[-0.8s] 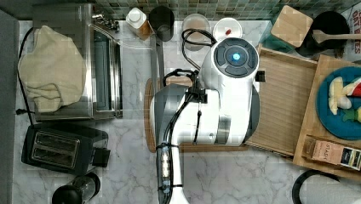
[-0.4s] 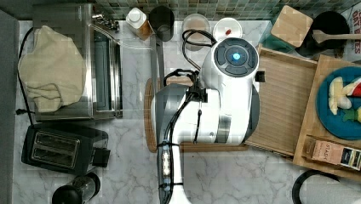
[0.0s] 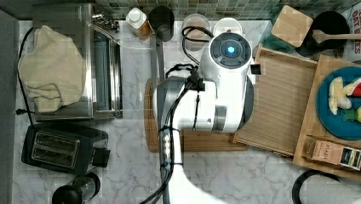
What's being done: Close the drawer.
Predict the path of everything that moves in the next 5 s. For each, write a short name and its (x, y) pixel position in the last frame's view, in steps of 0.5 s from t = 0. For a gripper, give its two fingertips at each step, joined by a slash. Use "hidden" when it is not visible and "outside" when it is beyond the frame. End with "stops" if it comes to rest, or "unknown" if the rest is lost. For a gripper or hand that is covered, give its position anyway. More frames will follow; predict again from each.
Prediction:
wooden drawer with black handle: (275, 101) (275, 101) (275, 101) (278, 102) (287, 105) (297, 108) (319, 113) (334, 117) stops
gripper: (210, 91)/(206, 87) (214, 82)/(209, 80) (215, 86)/(211, 84) (229, 86)/(224, 84) (236, 87)/(231, 86) (247, 90)/(243, 89) (272, 97)/(267, 96) (287, 101)/(282, 100) stops

